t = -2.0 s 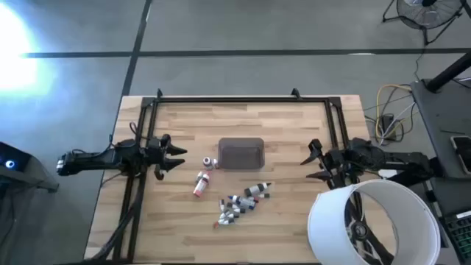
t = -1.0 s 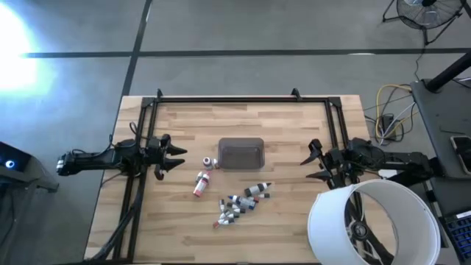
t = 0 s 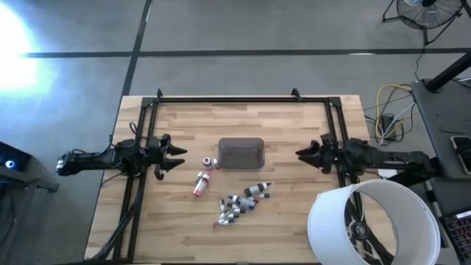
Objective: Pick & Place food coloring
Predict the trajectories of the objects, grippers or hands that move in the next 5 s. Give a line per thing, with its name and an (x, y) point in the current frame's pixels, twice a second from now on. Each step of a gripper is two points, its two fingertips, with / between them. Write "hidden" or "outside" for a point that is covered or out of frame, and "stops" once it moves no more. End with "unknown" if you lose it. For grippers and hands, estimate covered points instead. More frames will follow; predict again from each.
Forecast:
large black-capped food coloring bottle: (257, 189) (257, 189) (257, 189) (257, 189) (257, 189) (257, 189) (257, 189) (257, 189) (256, 176) (254, 155) (254, 157)
robot's right gripper: (297, 158)/(295, 154) (285, 163)/(285, 157) (277, 182)/(279, 174) (269, 189)/(267, 179) (266, 190)/(263, 180) (264, 194)/(262, 184) (264, 194)/(262, 184) (264, 190)/(263, 183) (273, 183)/(272, 178) (263, 164)/(266, 160) (262, 167)/(266, 167)

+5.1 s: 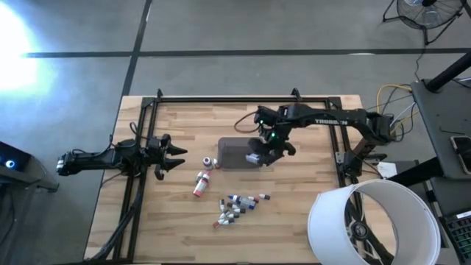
robot's left gripper: (187, 153)/(186, 161) (187, 153)/(186, 161) (187, 153)/(187, 161) (187, 153)/(187, 161) (187, 153)/(187, 161) (187, 153)/(187, 161) (187, 153)/(187, 161) (186, 149)/(186, 157) (182, 135)/(180, 137) (188, 145)/(189, 149) (197, 149)/(199, 157)
robot's right gripper: (261, 165)/(265, 166) (258, 161)/(263, 163) (250, 168)/(256, 171) (252, 165)/(258, 168) (257, 164)/(264, 166) (256, 161)/(265, 164) (240, 155)/(246, 152) (235, 149)/(240, 143) (235, 141)/(241, 134) (244, 140)/(249, 133) (256, 139)/(261, 131)

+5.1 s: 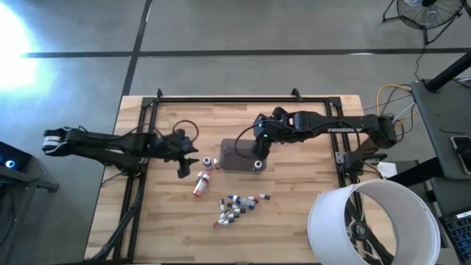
large purple-capped food coloring bottle: (208, 163) (208, 163) (208, 163) (208, 163) (208, 162) (217, 154) (240, 146) (257, 148) (258, 151) stops
robot's left gripper: (198, 151)/(199, 158) (202, 153)/(203, 162) (207, 157)/(207, 168) (208, 156)/(208, 164) (209, 158)/(209, 162) (213, 145)/(213, 149) (242, 139)/(243, 143) (258, 144)/(258, 148) (259, 150)/(258, 155) (255, 145)/(254, 152) (210, 144)/(213, 150)
robot's right gripper: (258, 136)/(263, 128) (263, 135)/(268, 127) (263, 135)/(268, 128) (264, 136)/(270, 129) (265, 136)/(270, 129) (267, 135)/(271, 128) (274, 133)/(279, 127) (288, 129)/(293, 125) (291, 134)/(296, 130) (290, 135)/(296, 130) (285, 128)/(291, 125)

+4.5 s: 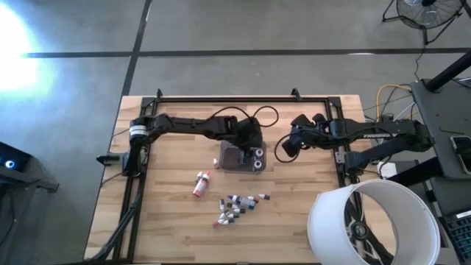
large pink food coloring bottle: (202, 184) (202, 184) (202, 184) (202, 184) (202, 184) (202, 185) (200, 188) (205, 180) (222, 159) (233, 142) (224, 140)
robot's left gripper: (255, 145)/(254, 152) (210, 144)/(213, 150) (196, 166)/(201, 170) (200, 169)/(205, 173) (202, 174)/(208, 177) (206, 179)/(212, 182) (207, 178)/(211, 181) (209, 177)/(211, 179) (228, 138)/(231, 141) (236, 133)/(239, 136) (225, 131)/(228, 133)
robot's right gripper: (290, 135)/(296, 130) (285, 128)/(291, 125) (284, 133)/(291, 132) (284, 138)/(294, 136) (285, 145)/(295, 140) (286, 145)/(296, 140) (288, 147)/(298, 142) (288, 147)/(298, 142) (288, 145)/(297, 139) stops

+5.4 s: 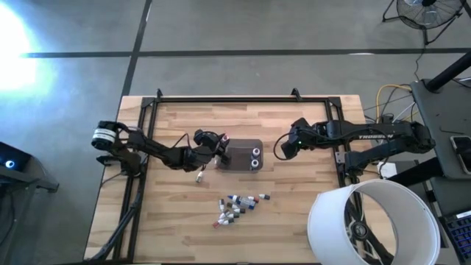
large blue food coloring bottle: (243, 202) (243, 202) (243, 202) (243, 202) (243, 202) (243, 202) (243, 202) (243, 202) (246, 197) (240, 166) (247, 144)
small red-capped bottle: (253, 199) (253, 199) (253, 199) (253, 199) (253, 199) (253, 199) (253, 199) (253, 199) (255, 195) hidden (252, 185)
robot's left gripper: (226, 135)/(229, 138) (226, 138)/(230, 142) (221, 140)/(225, 143) (215, 162)/(217, 167) (203, 201)/(202, 207) (182, 212)/(182, 218) (175, 213)/(175, 219) (176, 209)/(176, 215) stops
robot's right gripper: (288, 143)/(297, 138) (289, 143)/(298, 138) (289, 143)/(298, 138) (287, 160)/(293, 152) (266, 187)/(270, 177) (237, 199)/(240, 189) (231, 202)/(235, 191) (233, 202)/(236, 192) (237, 199)/(238, 194) (225, 164)/(229, 160) (249, 130)/(255, 129)

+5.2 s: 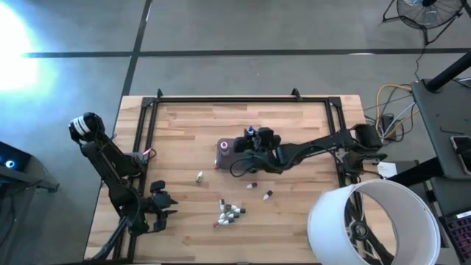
large blue food coloring bottle: (251, 136) (244, 135) (233, 145) (225, 152) (224, 159) (228, 165) hidden hidden (230, 166) stops
robot's right gripper: (246, 129)/(251, 129) (240, 131)/(245, 129) (227, 140)/(231, 138) (217, 148)/(222, 145) (217, 153)/(223, 150) (218, 157)/(226, 153) (223, 151)/(231, 146) (251, 183)/(254, 174) (270, 202)/(267, 193) stops

